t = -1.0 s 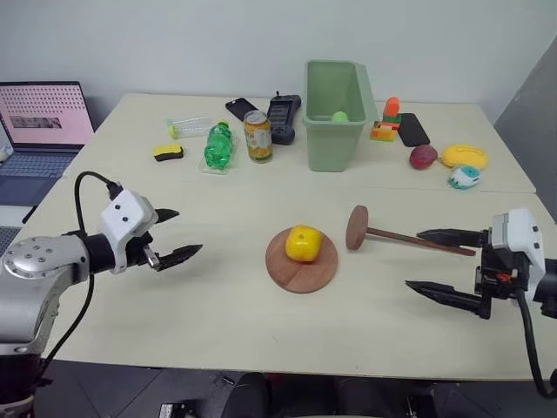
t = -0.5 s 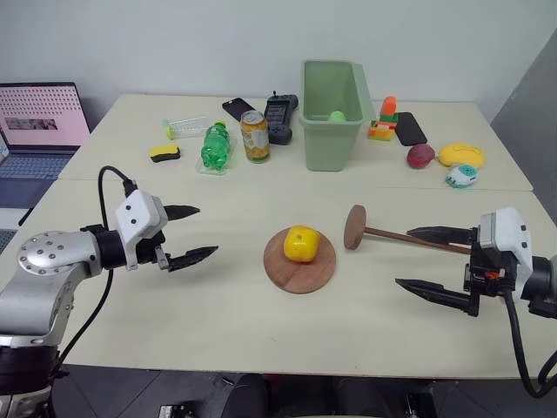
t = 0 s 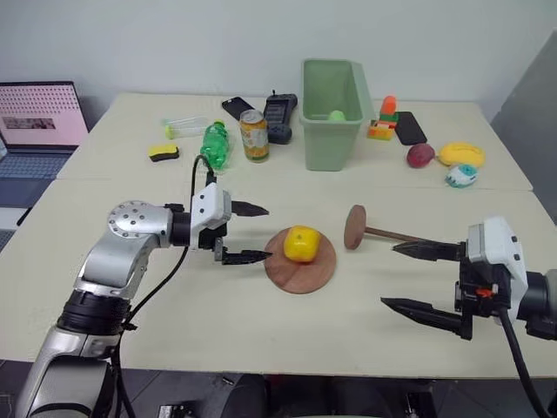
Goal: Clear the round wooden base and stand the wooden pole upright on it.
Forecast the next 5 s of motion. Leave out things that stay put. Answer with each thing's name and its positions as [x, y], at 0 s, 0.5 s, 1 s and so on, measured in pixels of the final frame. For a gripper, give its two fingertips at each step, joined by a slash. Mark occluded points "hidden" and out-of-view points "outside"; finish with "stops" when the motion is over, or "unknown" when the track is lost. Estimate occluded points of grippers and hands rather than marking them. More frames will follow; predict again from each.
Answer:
yellow and red apple: [302, 243] [301, 241] [300, 239] [288, 226] [128, 195] [127, 205] [132, 192] [105, 184] [99, 178] [98, 188] [98, 178]
left gripper: [269, 213]/[272, 254] [284, 217]/[287, 254] [300, 220]/[301, 254] [299, 212]/[301, 242] [138, 186]/[152, 194] [133, 195]/[152, 202] [136, 193]/[170, 205] [218, 190]/[238, 226] [286, 223]/[288, 268] [294, 233]/[297, 280] [295, 232]/[297, 278]
right gripper: [392, 248]/[380, 299] [388, 249]/[376, 300] [385, 251]/[371, 301] [380, 249]/[366, 300] [319, 204]/[312, 257] [306, 207]/[301, 255] [320, 209]/[313, 256] [379, 208]/[366, 253] [390, 217]/[379, 254] [393, 223]/[386, 254] [389, 223]/[383, 243]

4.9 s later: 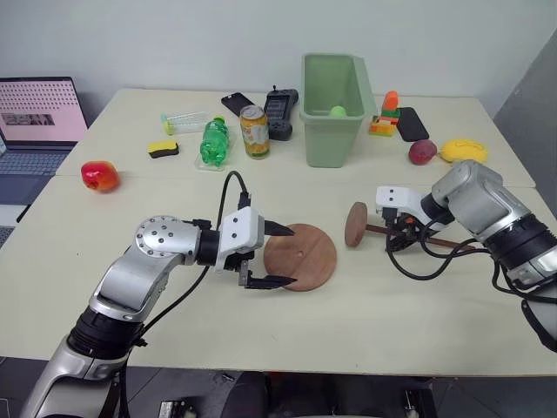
yellow and red apple: [100, 176] [91, 185] [90, 185] [89, 184] [89, 184] [89, 184] [89, 184] [89, 184] [93, 187] [95, 189] [89, 187]
wooden pole with disc top: [399, 234] [391, 214] [348, 192] [306, 170] [296, 177] [296, 180] [295, 184] [296, 189] stops
left gripper: [295, 233]/[298, 280] [292, 228]/[296, 274] [273, 231]/[277, 276] [254, 233]/[257, 277] [252, 234]/[255, 278] [252, 237]/[255, 281] [251, 241]/[253, 286] [250, 242]/[253, 287] [250, 242]/[252, 287] [250, 241]/[253, 285] [246, 237]/[251, 281]
right gripper: [392, 226]/[386, 249] [380, 207]/[375, 219] [337, 189]/[331, 199] [293, 170]/[287, 179] [284, 177]/[278, 185] [284, 180]/[278, 188] [283, 186]/[278, 193] [284, 193]/[279, 200] [282, 192]/[277, 199] [285, 203]/[279, 212] [300, 221]/[288, 242]

